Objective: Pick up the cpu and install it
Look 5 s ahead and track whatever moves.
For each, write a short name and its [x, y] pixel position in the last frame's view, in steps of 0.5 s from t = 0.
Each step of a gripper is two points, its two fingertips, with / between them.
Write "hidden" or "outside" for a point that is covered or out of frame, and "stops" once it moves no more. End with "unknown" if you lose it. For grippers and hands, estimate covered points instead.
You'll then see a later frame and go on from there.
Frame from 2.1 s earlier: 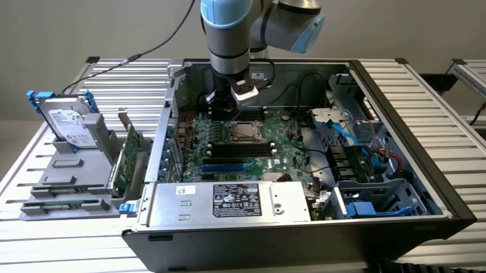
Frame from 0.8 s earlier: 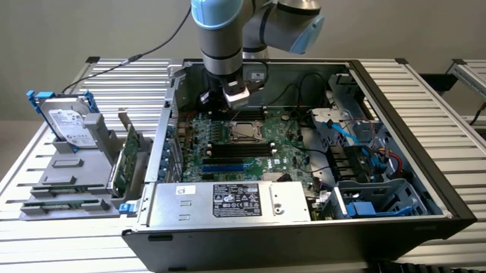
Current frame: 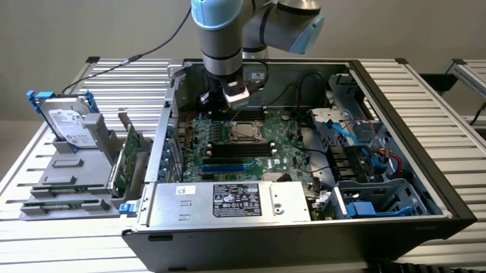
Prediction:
gripper: [229, 115]/[230, 115] [230, 115]/[231, 115] [232, 115]/[232, 115] [234, 115]/[234, 115] [235, 115]/[235, 115] [237, 115]/[237, 115] [239, 115]/[239, 115] [240, 115]/[240, 115] stops

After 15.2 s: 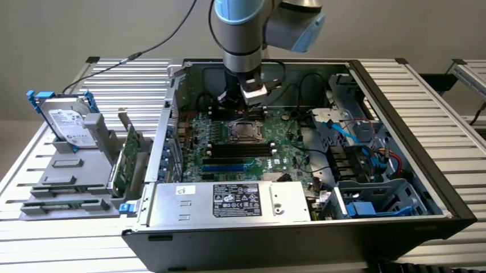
gripper: [245, 117]/[245, 117] [243, 114]/[243, 114] [241, 112]/[241, 112] [235, 112]/[236, 111] [233, 111]/[234, 111] [233, 111]/[234, 111] [233, 112]/[234, 112] [234, 113]/[234, 113] stops

